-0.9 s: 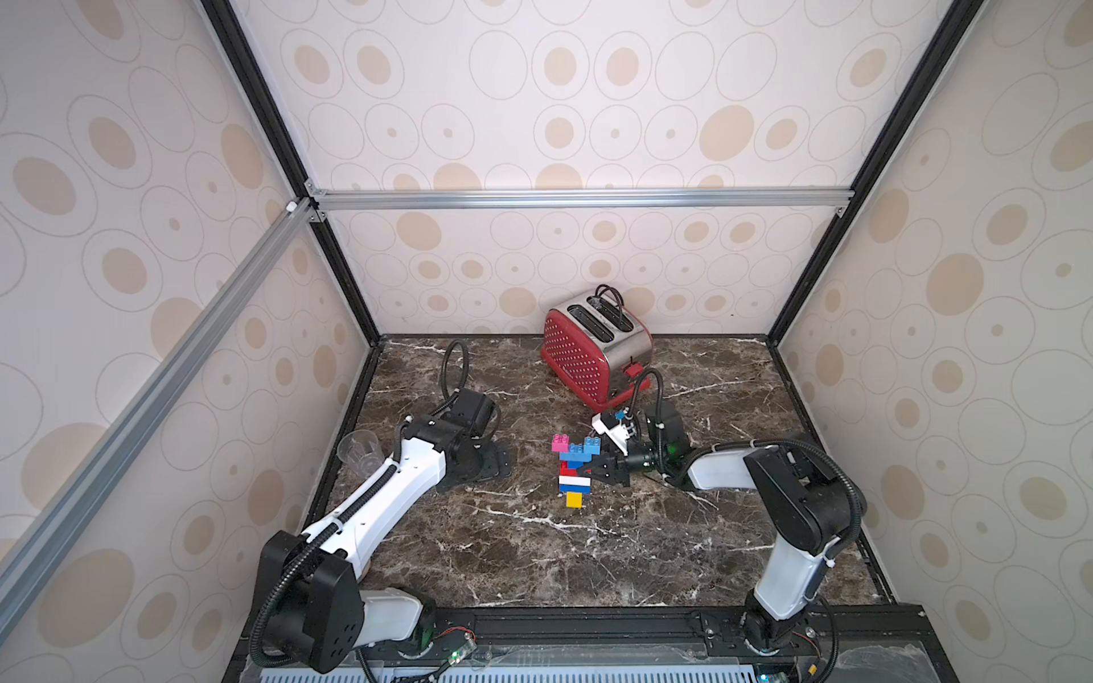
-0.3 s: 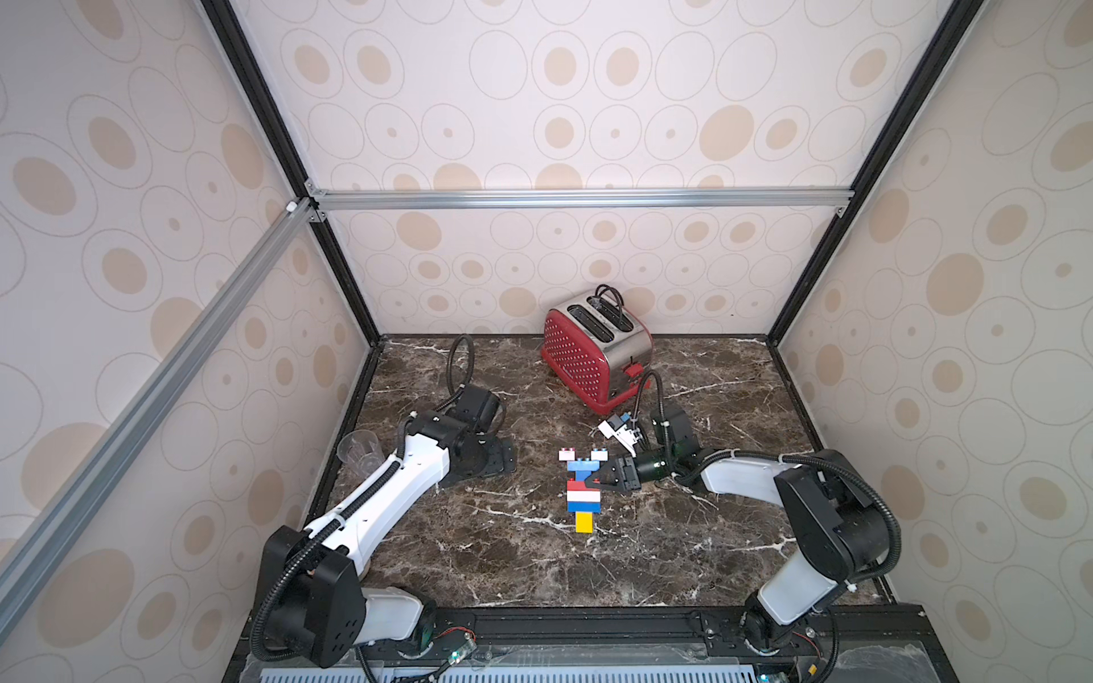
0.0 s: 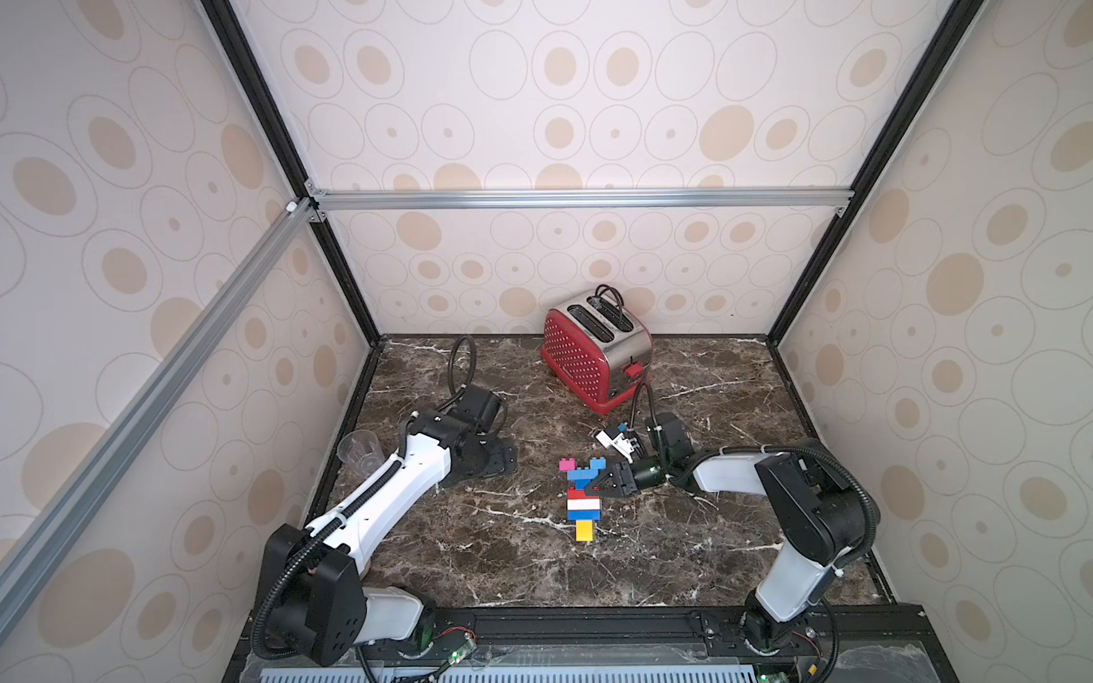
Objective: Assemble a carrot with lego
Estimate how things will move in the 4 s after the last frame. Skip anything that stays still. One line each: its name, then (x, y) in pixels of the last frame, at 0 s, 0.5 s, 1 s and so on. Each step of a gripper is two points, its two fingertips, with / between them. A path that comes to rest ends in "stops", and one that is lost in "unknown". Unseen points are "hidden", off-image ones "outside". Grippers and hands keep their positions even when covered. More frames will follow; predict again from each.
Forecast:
left gripper: (514, 468)/(512, 449) (514, 468)/(512, 449) (514, 468)/(512, 449) (514, 468)/(512, 449) (512, 463)/(509, 444) (461, 450)/(481, 444) (418, 447)/(459, 449) (402, 449)/(449, 449) (401, 449)/(450, 449)
right gripper: (598, 488)/(598, 476) (588, 498)/(592, 487) (586, 502)/(592, 491) (585, 498)/(584, 489) (596, 502)/(591, 490) (642, 476)/(637, 462) (674, 464)/(669, 448) (680, 466)/(673, 441) (683, 466)/(674, 437)

